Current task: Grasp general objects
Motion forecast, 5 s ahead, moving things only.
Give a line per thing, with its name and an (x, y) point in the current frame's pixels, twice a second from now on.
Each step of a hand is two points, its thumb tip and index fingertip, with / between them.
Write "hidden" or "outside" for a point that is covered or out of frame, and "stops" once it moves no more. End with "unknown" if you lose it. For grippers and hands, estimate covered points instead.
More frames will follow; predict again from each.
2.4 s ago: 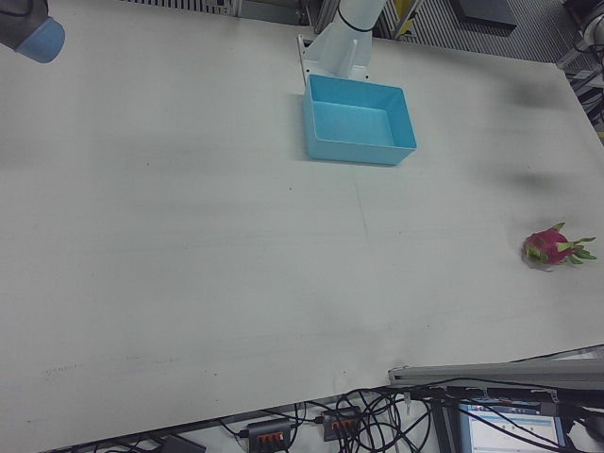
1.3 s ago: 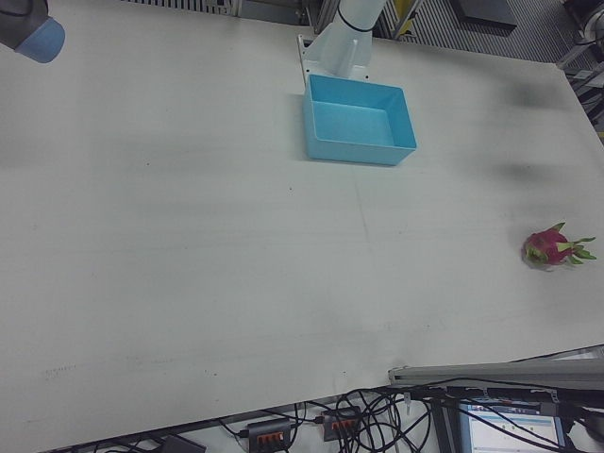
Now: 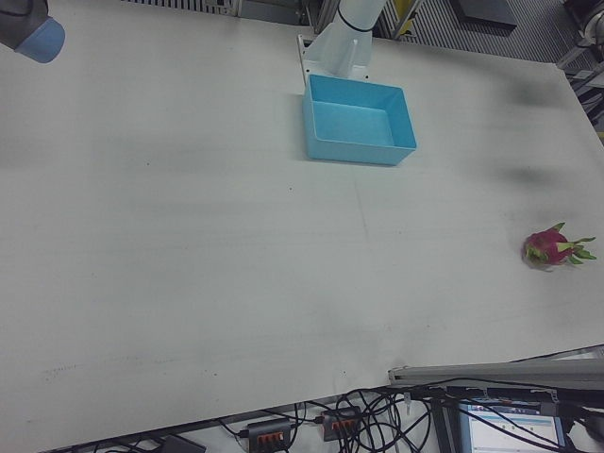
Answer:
five-fingered robot hand: outside outside outside (562, 178)/(602, 237) (536, 191)/(579, 252) (520, 203)/(566, 265) (522, 213)/(571, 273) (522, 218)/(574, 277) (522, 222)/(575, 279) (523, 226)/(576, 281) (522, 229)/(567, 276)

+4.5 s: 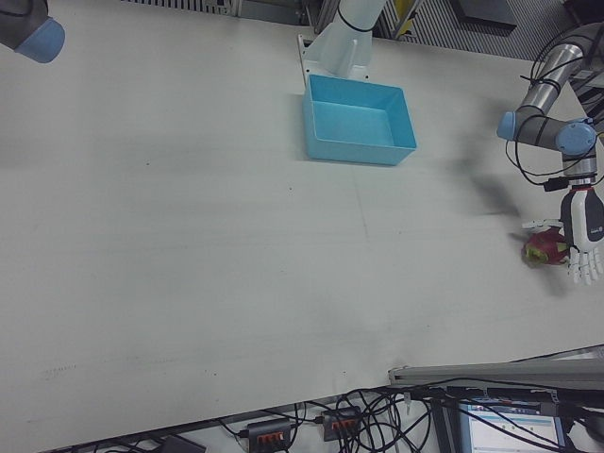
pink dragon fruit: (554, 247) (553, 247) (553, 247) (556, 244) (567, 236) (578, 227) (587, 211) (594, 183) (552, 161) (504, 139) (445, 114)
five-fingered robot hand: (523, 226)/(576, 281) (522, 229)/(567, 276) (522, 232)/(558, 271) (526, 232)/(556, 265) (539, 226)/(567, 257) (551, 221)/(578, 249) (560, 205)/(586, 234) (565, 174)/(590, 210) (524, 139)/(538, 177) (479, 106)/(481, 143) (429, 83)/(415, 111)

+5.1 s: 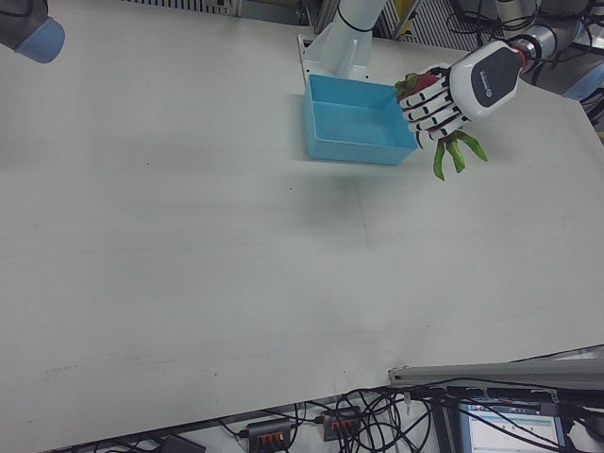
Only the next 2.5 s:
pink dragon fruit: (432, 109) (407, 106) (382, 103) (359, 101) (364, 117) (375, 128)
five-fingered robot hand: (417, 78)/(400, 104) (393, 75)/(377, 93) (369, 71)/(353, 81) (348, 68)/(331, 71) (353, 70)/(334, 78) (409, 99)/(404, 125)

